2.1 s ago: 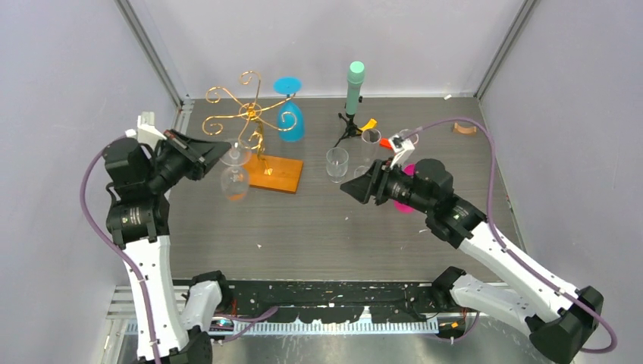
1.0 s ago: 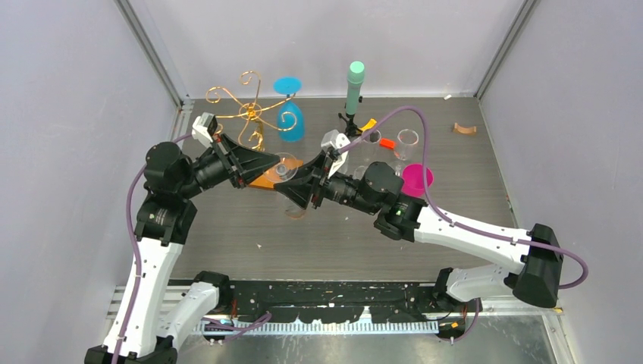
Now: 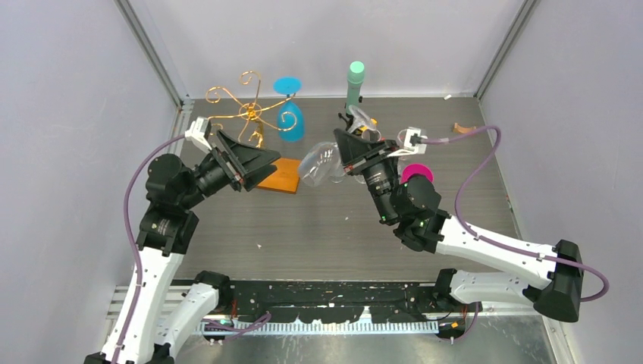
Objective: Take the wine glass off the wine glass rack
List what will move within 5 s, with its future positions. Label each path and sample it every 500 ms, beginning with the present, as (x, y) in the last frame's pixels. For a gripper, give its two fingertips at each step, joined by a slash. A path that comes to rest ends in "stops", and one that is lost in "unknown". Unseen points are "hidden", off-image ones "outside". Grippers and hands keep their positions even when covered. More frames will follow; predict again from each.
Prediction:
clear wine glass: (333, 153) (338, 150) (341, 148) (343, 146) (341, 146) (337, 142) (335, 156) (355, 167) (369, 183) (370, 191) (370, 194)
robot's left gripper: (276, 166)/(279, 152) (308, 168)/(309, 156) (312, 157)/(311, 150) (317, 152)/(317, 150) (318, 145)/(318, 144) (317, 144)/(317, 143) (323, 152)/(324, 152) (352, 162)/(353, 163) (375, 183)/(377, 184) (377, 192)/(379, 193) (374, 181)/(391, 192)
robot's right gripper: (338, 130)/(340, 130) (352, 129)/(353, 129) (352, 130)/(352, 131) (355, 132)/(355, 133) (355, 135)/(355, 136) (346, 145)/(349, 155) (369, 162)/(382, 170) (408, 163)/(424, 169) (437, 170)/(452, 177) (436, 172)/(451, 180) (434, 175)/(449, 184)

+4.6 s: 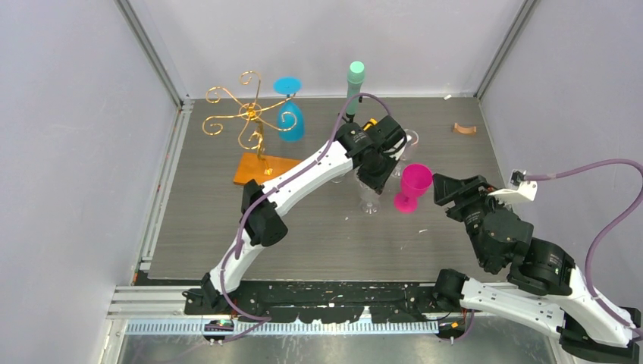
blue wine glass: (289, 111) (289, 111) (289, 111) (289, 111) (289, 111) (289, 111) (285, 109) (278, 106) (271, 98) (279, 98) (287, 103)
robot's left gripper: (378, 191)/(380, 192) (375, 177)/(394, 190) (362, 138)/(389, 157) (288, 88)/(307, 84) (265, 72)/(283, 64) (268, 84)/(286, 75) (276, 89)/(286, 83) (278, 83)/(282, 81) (281, 80)/(281, 80) stops
robot's right gripper: (434, 174)/(450, 182) (434, 175)/(449, 183) (433, 175)/(448, 184) (407, 173)/(425, 180) (399, 174)/(418, 181) (401, 174)/(419, 180) (404, 173)/(421, 180) stops

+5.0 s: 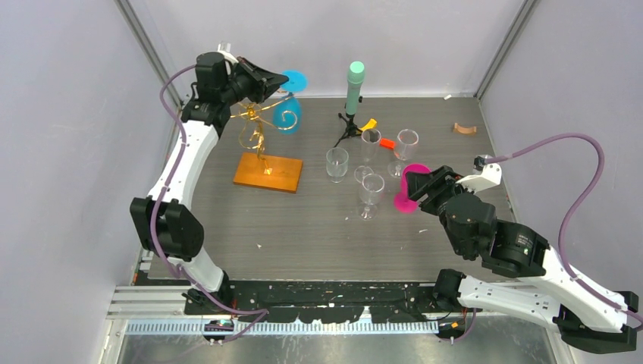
blue wine glass: (288, 104) (279, 100) (272, 96) (269, 95) (272, 74) (279, 43) (293, 62) (302, 113) (295, 132) (302, 138) (330, 133)
robot's left gripper: (285, 78)/(285, 78) (268, 75)/(268, 75) (261, 71)/(261, 71) (257, 77)/(257, 76) (258, 54)/(258, 54) (263, 30)/(263, 30) (262, 43)/(261, 42) (269, 97)/(269, 97) (256, 119)/(256, 119) (264, 116)/(249, 108) (277, 136)/(252, 122)
robot's right gripper: (407, 173)/(423, 179) (407, 173)/(423, 179) (409, 173)/(424, 180) (410, 173)/(425, 180) (411, 173)/(426, 180) (393, 176)/(416, 182) (361, 170)/(381, 170) (334, 152)/(351, 153) (316, 149)/(325, 145) (324, 150)/(324, 150) (336, 147)/(336, 147)

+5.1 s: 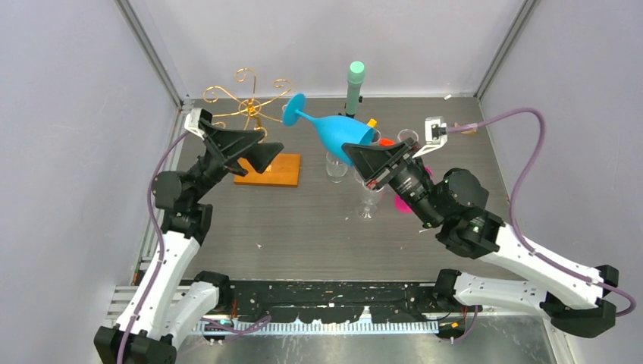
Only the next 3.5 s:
blue wine glass: (335, 132) (355, 162) (337, 187) (334, 196) stops
robot's left gripper: (281, 143)/(263, 131) (260, 162)/(275, 164) (226, 176)/(255, 176) (221, 178)/(252, 179) (221, 177)/(252, 178) (215, 181)/(248, 181) (196, 190)/(231, 188) (179, 192)/(216, 190)
robot's right gripper: (346, 144)/(346, 144) (357, 168)/(357, 168) (325, 196)/(325, 196) (324, 199)/(324, 199) (324, 199)/(329, 197) (319, 191)/(339, 182) (399, 159)/(436, 157) (510, 158)/(548, 175)

